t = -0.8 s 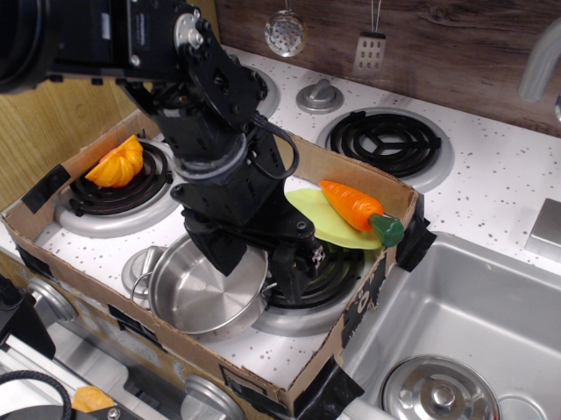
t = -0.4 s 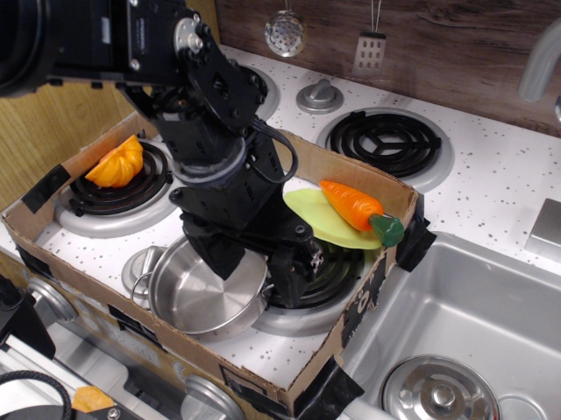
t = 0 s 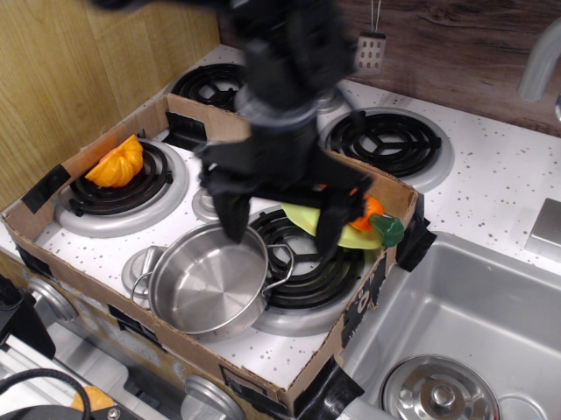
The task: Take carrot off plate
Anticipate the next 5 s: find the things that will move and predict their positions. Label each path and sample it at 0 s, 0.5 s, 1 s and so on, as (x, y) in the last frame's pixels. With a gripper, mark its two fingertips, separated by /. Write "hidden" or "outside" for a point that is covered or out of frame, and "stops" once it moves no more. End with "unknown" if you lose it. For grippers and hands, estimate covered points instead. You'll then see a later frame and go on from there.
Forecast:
orange toy carrot: (362, 212) (362, 212) (362, 212) (362, 212) (359, 214) (356, 216) (349, 206) (296, 174) (213, 158) (169, 167) (147, 205)
black gripper: (235, 241)/(325, 255) (308, 184)/(394, 198) (333, 157)/(412, 166) (325, 188)/(397, 193) (325, 199)/(386, 202) (324, 211)/(375, 212) (318, 200)/(368, 202) (268, 169)/(320, 174) (200, 157)/(243, 168) (170, 164)/(199, 180) (149, 197)/(174, 216)

